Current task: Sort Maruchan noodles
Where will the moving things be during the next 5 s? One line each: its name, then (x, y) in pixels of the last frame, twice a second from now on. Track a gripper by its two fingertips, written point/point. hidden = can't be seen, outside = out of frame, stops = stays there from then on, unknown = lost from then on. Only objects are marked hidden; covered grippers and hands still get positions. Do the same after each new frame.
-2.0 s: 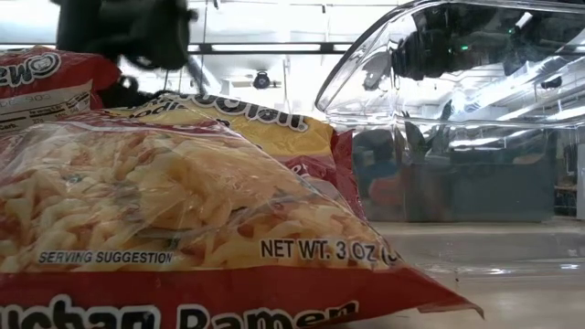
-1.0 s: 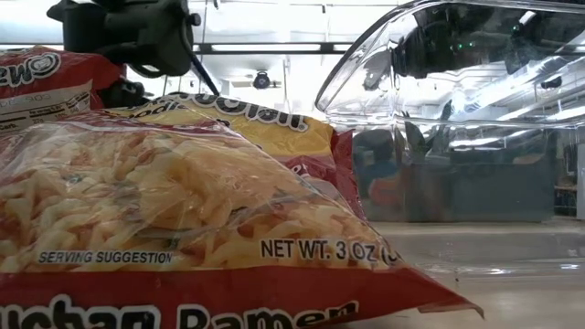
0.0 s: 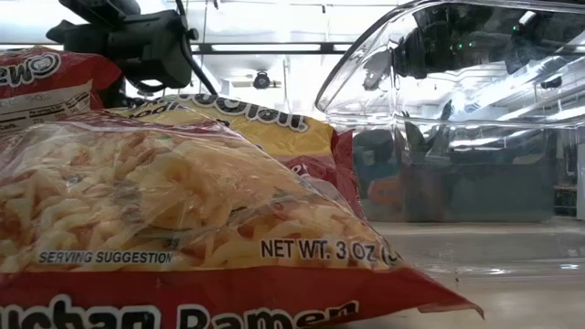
robot's left gripper: (108, 218)/(101, 222) (145, 170)/(145, 170) (181, 104)/(181, 104) (151, 84)/(151, 84) (131, 136)/(131, 136) (116, 129)/(118, 132) (141, 147)/(145, 146) (129, 167)/(131, 170) (148, 145)/(148, 142) (123, 151)/(119, 154) (94, 169)/(88, 176)

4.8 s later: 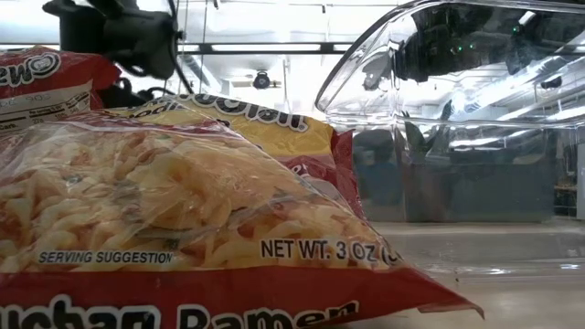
robot's left gripper: (91, 173)/(84, 179) (95, 163)/(89, 170) (131, 147)/(126, 145) (135, 66)/(131, 43) (48, 20)/outside (49, 24)/outside (49, 58)/(51, 10) (37, 54)/(21, 10) (106, 58)/(93, 45) (108, 54)/(100, 46) (14, 48)/outside
robot's right gripper: (363, 67)/(360, 68) (363, 68)/(360, 69) (364, 71)/(361, 72) (364, 70)/(361, 70) (360, 55)/(358, 56) (359, 35)/(358, 35) (355, 35)/(354, 35) (329, 50)/(326, 50) (296, 64)/(291, 64) (269, 71)/(264, 75) (276, 24)/(269, 35)

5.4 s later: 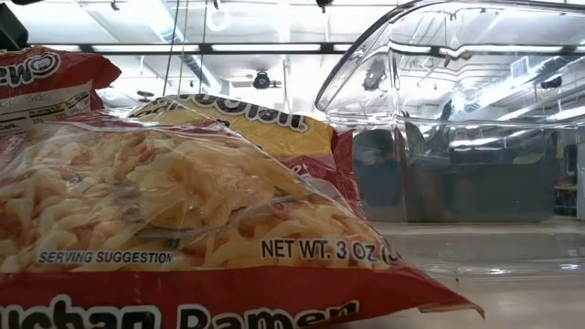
red and yellow beef ramen packet: (38, 95) (38, 95) (38, 95) (39, 96) (40, 101) (42, 107) (44, 113) (44, 115) (47, 113) (96, 76) (260, 31)
robot's left gripper: (23, 69)/(10, 57) (8, 57)/outside outside outside outside outside outside outside outside outside outside
robot's right gripper: outside outside outside/(221, 15) outside (62, 64)/(81, 64) (66, 88)/(82, 79) (120, 116)/(128, 100) (149, 126)/(152, 110) (129, 121)/(130, 117) (153, 46)/(153, 46) outside

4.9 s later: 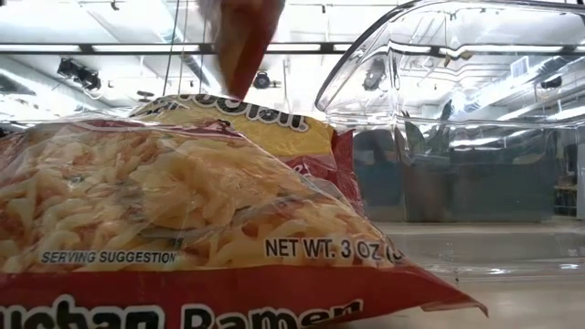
red and yellow beef ramen packet: (241, 23) (335, 63) (428, 102) (484, 136) (491, 169) (498, 187) stops
red and yellow roast-flavor ramen packet: (186, 219) (186, 219) (186, 219) (186, 219) (186, 219) (186, 219) (187, 220) (191, 220) (199, 205) (225, 122) (250, 40)
robot's left gripper: outside (68, 7)/outside (76, 36)/(54, 17) (72, 39)/(48, 21) (63, 41)/(35, 21) (63, 40)/(36, 20) (72, 34)/(48, 15) outside (15, 42)/outside outside outside
robot's right gripper: outside outside outside (410, 13)/(409, 13) (557, 87)/(534, 96) (526, 6)/(502, 24) outside outside/(202, 25) (229, 132)/(223, 136) (223, 124)/(223, 124) outside

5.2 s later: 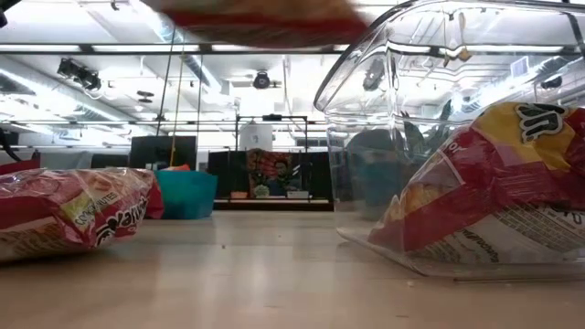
red and yellow roast-flavor ramen packet: (261, 7) (431, 18) (445, 88) (413, 123) (400, 146) stops
robot's left gripper: outside outside (23, 14)/outside (44, 2)/outside (63, 17)/outside (61, 30)/(32, 1) (96, 57)/(78, 45) (73, 76)/(46, 68) (24, 124)/outside outside outside
robot's right gripper: outside outside (455, 8)/(454, 9) (449, 14)/(424, 38) (465, 22)/(424, 53) outside outside (203, 25)/(196, 60) outside/(183, 32) outside/(130, 29) (139, 9)/(138, 53)

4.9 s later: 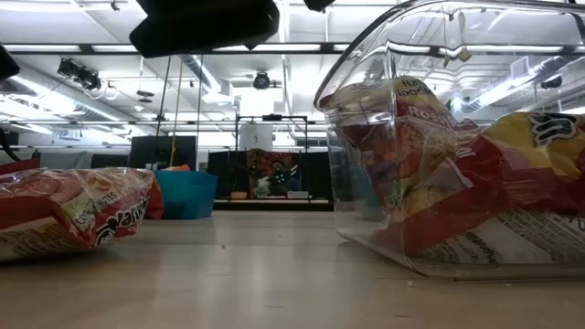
red Maruchan ramen packet: (66, 212) (66, 212) (66, 212) (66, 212) (66, 212) (66, 212) (67, 213) (71, 216) (80, 217) (103, 211) (160, 132)
robot's left gripper: outside (7, 8)/outside outside outside outside outside outside outside outside outside outside
robot's right gripper: (136, 2)/(136, 47) (169, 5)/(169, 46) (179, 22)/(177, 59) outside outside outside/(147, 27) outside outside/(23, 148) (114, 211)/(121, 196) (132, 197)/(133, 196) (161, 128)/(161, 127)

